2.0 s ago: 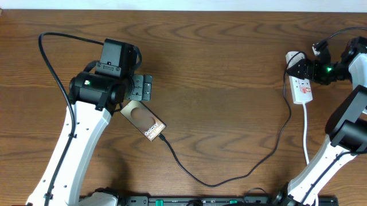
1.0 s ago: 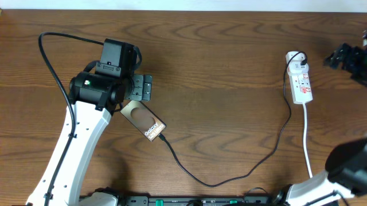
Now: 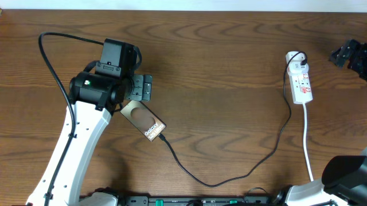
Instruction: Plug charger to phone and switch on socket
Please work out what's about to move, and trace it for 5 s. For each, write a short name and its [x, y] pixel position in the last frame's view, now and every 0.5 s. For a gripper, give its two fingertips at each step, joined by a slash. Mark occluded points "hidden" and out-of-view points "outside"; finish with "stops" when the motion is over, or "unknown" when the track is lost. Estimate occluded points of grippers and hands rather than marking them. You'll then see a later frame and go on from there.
robot's left gripper: [115, 81]/[145, 85] [110, 83]/[142, 87] [104, 85]/[137, 89] [99, 110]/[129, 111] [95, 117]/[124, 116] stops
robot's right gripper: [332, 56]/[360, 70] [332, 56]/[360, 70] [332, 56]/[360, 70] [332, 56]/[360, 70] [332, 56]/[360, 70] [332, 56]/[360, 70] [332, 56]/[360, 70] [332, 55]/[361, 69] [284, 36]/[311, 40] [260, 71]/[291, 68] [262, 111]/[292, 110]

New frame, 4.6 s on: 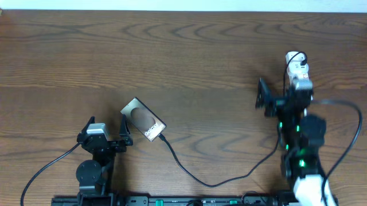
robot's right gripper: [261, 83]/[292, 81] [265, 112]/[295, 112] [276, 115]/[307, 119] [284, 115]/[316, 121] stops

